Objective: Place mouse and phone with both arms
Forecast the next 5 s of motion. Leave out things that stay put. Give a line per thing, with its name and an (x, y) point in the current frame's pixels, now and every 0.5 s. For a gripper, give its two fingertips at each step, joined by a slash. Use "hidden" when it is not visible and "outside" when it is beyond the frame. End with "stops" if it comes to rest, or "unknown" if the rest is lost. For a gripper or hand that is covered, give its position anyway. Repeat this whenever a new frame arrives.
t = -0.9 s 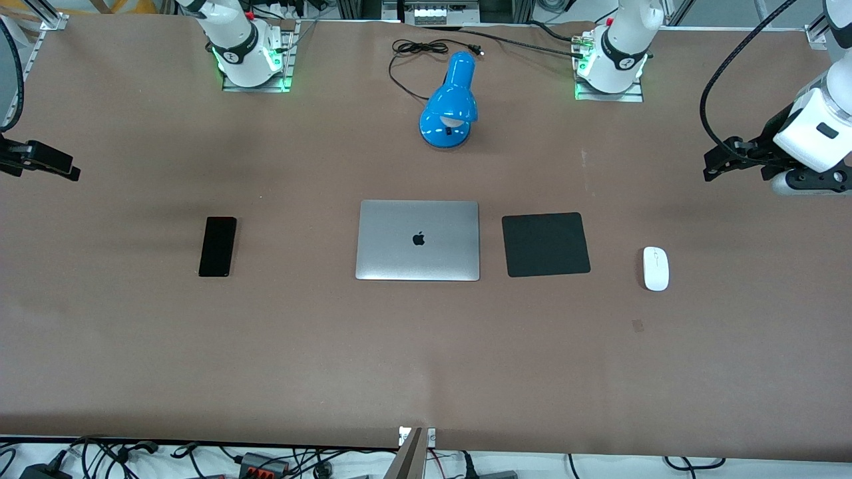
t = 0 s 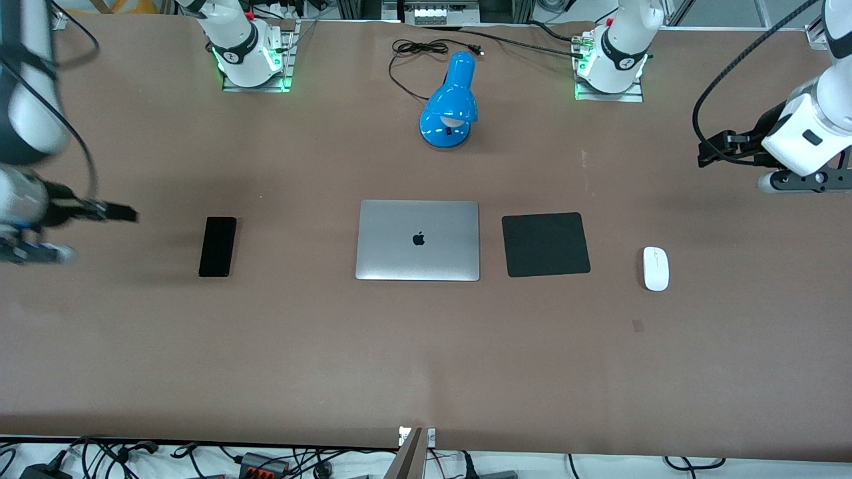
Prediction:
black phone: (218, 246) (218, 246) (218, 246) (218, 246) (228, 252) (283, 256) (304, 256) (311, 254) (318, 253) stops
white mouse: (655, 267) (655, 267) (655, 267) (655, 267) (655, 268) (664, 273) (638, 267) (603, 258) (567, 249) (553, 246) (550, 245)
robot's left gripper: (700, 163)/(751, 162) (697, 196)/(743, 197) (672, 251)/(713, 255) (644, 265)/(680, 272) (638, 268)/(668, 273) (650, 276)/(674, 280) (660, 251)/(686, 255) (582, 239)/(607, 238) (552, 247)/(574, 244) (540, 249)/(562, 247) (534, 248)/(564, 245)
robot's right gripper: (91, 213)/(133, 215) (180, 249)/(215, 251) (198, 242)/(230, 244) (203, 242)/(235, 244) (206, 245)/(232, 246) (270, 256)/(298, 256) (304, 250)/(332, 250) (288, 263)/(323, 266) (173, 237)/(213, 248) (77, 185)/(122, 197) (70, 173)/(115, 186)

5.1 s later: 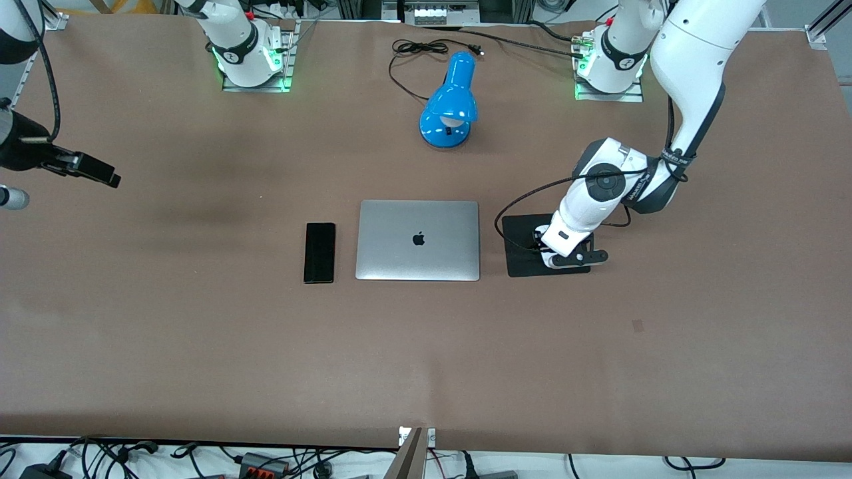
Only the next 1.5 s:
robot's left gripper: (533, 250)/(566, 246) (565, 249)/(604, 242) (630, 218)/(680, 218) (687, 197)/(734, 200)
robot's right gripper: (69, 172)/(114, 182) (37, 174)/(87, 181) stops

